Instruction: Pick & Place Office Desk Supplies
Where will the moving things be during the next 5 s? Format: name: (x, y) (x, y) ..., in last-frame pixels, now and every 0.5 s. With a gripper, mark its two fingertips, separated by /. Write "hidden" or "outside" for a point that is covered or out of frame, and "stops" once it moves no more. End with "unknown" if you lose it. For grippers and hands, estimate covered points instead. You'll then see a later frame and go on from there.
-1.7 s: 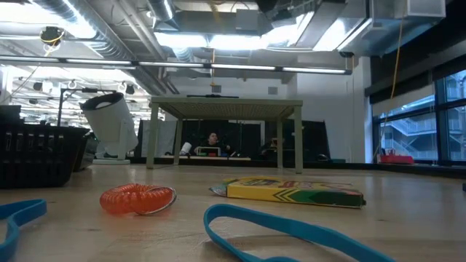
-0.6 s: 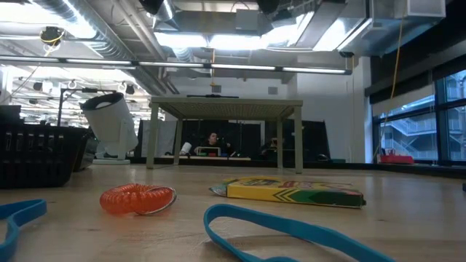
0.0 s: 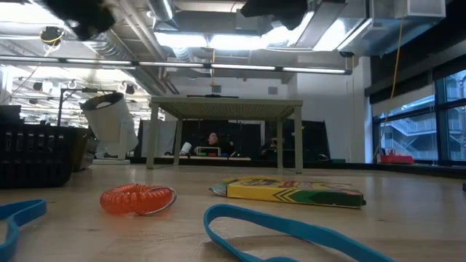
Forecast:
yellow rubber band: (249, 180) (249, 180) (249, 180) (249, 180) (249, 180) (249, 180) (249, 180) (247, 173) (238, 140) hidden hidden
robot's left gripper: (103, 26)/(103, 26) outside (34, 55)/(34, 55) (16, 81)/(10, 79) (33, 90)/(30, 87) (75, 50)/(68, 41) (80, 41)/(71, 31) (85, 37)/(77, 27) (95, 37)/(88, 27) (140, 5)/outside outside
robot's right gripper: outside/(244, 13) outside/(243, 11) outside/(243, 11) outside/(243, 12) (260, 63)/(259, 71) (250, 141)/(252, 144) (257, 191)/(251, 185) (256, 192)/(254, 190) (236, 140)/(236, 140) outside outside

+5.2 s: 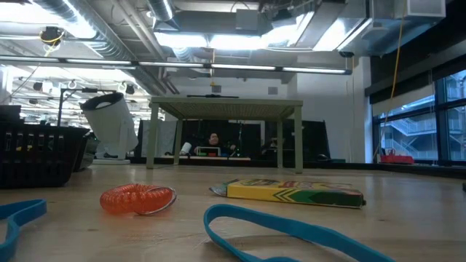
yellow rubber band: hidden hidden hidden hidden hidden (33, 101) (26, 123) (19, 145) stops
robot's left gripper: outside outside outside outside outside (53, 87)/(52, 87) (39, 92)/(33, 89) (40, 93)/(31, 89) (42, 93)/(34, 88) (47, 91)/(39, 85) (55, 88)/(48, 83)
robot's right gripper: outside outside outside outside outside outside outside outside/(307, 13) outside outside outside

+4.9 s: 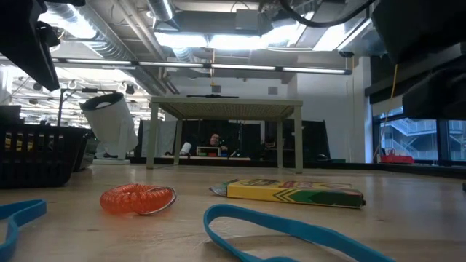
blue rubber band: hidden hidden (409, 127) hidden hidden hidden hidden hidden (64, 101) (39, 121) (36, 128)
robot's left gripper: (54, 89)/(47, 84) (55, 88)/(48, 83) (93, 56)/(84, 49) outside outside outside outside outside (67, 103)/(67, 103) (34, 116)/(32, 116) (35, 116)/(29, 116)
robot's right gripper: outside outside (396, 116)/(395, 116) outside outside outside outside outside outside outside outside

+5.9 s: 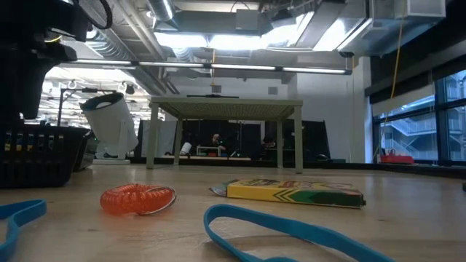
robot's left gripper: (29, 119)/(13, 121) (90, 91)/(81, 85) (122, 68)/(117, 58) (122, 66)/(117, 56) (123, 66)/(118, 56) (124, 65)/(119, 55) (161, 41)/(161, 33) outside outside outside outside
robot's right gripper: outside outside outside outside outside outside (337, 51)/(337, 52) outside outside outside outside

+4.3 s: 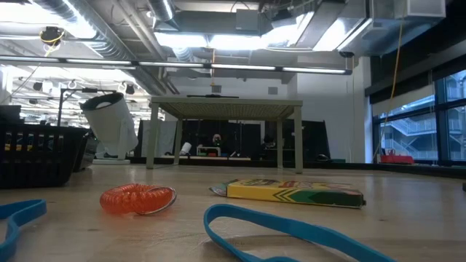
black stapler: hidden hidden hidden (57, 87) (22, 120) (21, 121) (22, 120) (34, 117) (38, 127) (33, 146) (33, 146)
robot's left gripper: outside outside outside (64, 80)/(64, 79) (34, 111)/(28, 110) (48, 110)/(39, 108) (28, 113)/(17, 110) (61, 105)/(56, 101) (51, 110)/(47, 103) (109, 89)/(104, 80) (190, 48)/(186, 29)

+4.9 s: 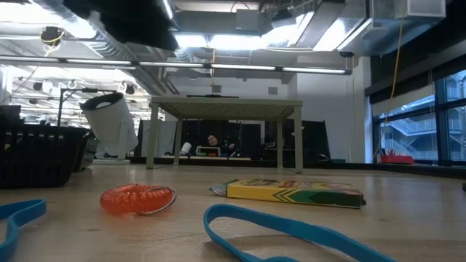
robot's left gripper: (176, 45)/(168, 28) (202, 65)/(198, 42) outside outside outside outside outside outside outside outside (26, 89)/(26, 89)

